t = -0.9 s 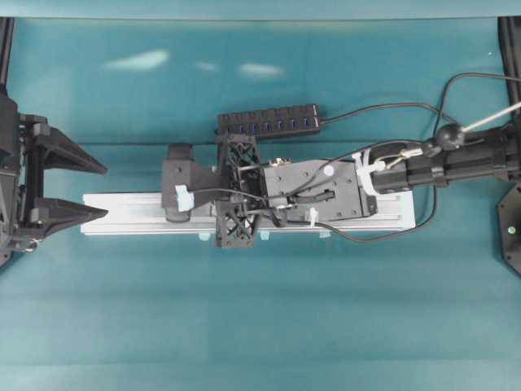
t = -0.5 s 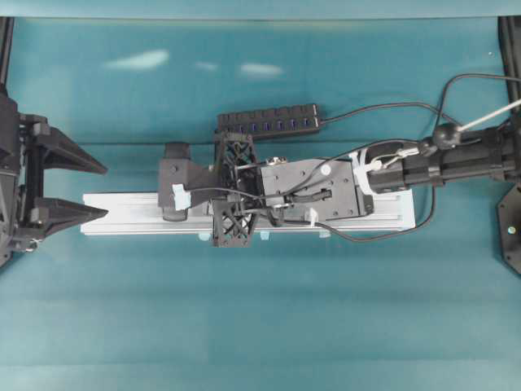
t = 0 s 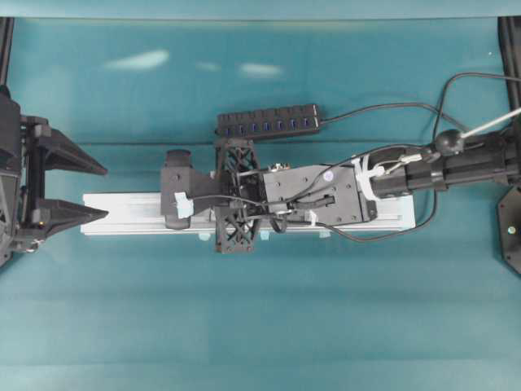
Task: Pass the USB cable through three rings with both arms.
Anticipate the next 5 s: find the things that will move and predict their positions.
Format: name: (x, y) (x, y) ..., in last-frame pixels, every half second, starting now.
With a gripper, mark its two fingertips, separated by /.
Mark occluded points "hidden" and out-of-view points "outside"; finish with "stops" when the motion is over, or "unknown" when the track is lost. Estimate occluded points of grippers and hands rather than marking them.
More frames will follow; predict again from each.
black USB cable: (382, 238) (379, 238) (376, 237) (373, 236) (372, 235) (372, 235) (372, 235) (372, 235) (372, 235) (372, 235) (367, 233)
robot's left gripper: (105, 167)/(106, 217) (105, 167)/(106, 217) (105, 167)/(106, 217) (111, 170)/(113, 220) (145, 183)/(147, 230) (160, 182)/(163, 227) (169, 184)/(173, 228) (171, 198)/(172, 210) (172, 198)/(173, 210) (170, 199)/(171, 210) (153, 198)/(154, 209)
robot's right gripper: (206, 201)/(206, 199) (196, 202)/(196, 200) (191, 202)/(191, 200) (181, 201)/(181, 199) (182, 203)/(182, 201) (180, 204)/(180, 201) (180, 204)/(180, 201) (180, 204)/(180, 202) (186, 212)/(186, 203) (190, 238)/(190, 186) (200, 229)/(201, 175)

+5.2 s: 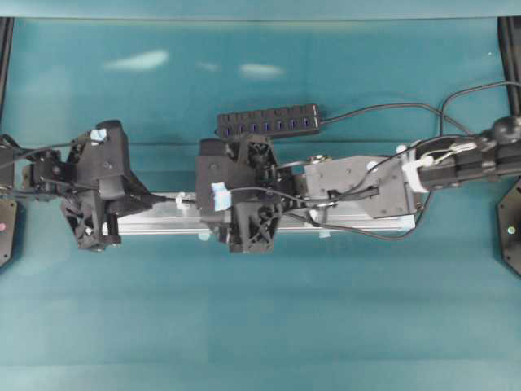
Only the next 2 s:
robot's right gripper: (209, 227)/(210, 174) (227, 222)/(227, 165) (271, 222)/(274, 163) (307, 225)/(308, 174) (310, 225)/(311, 174)

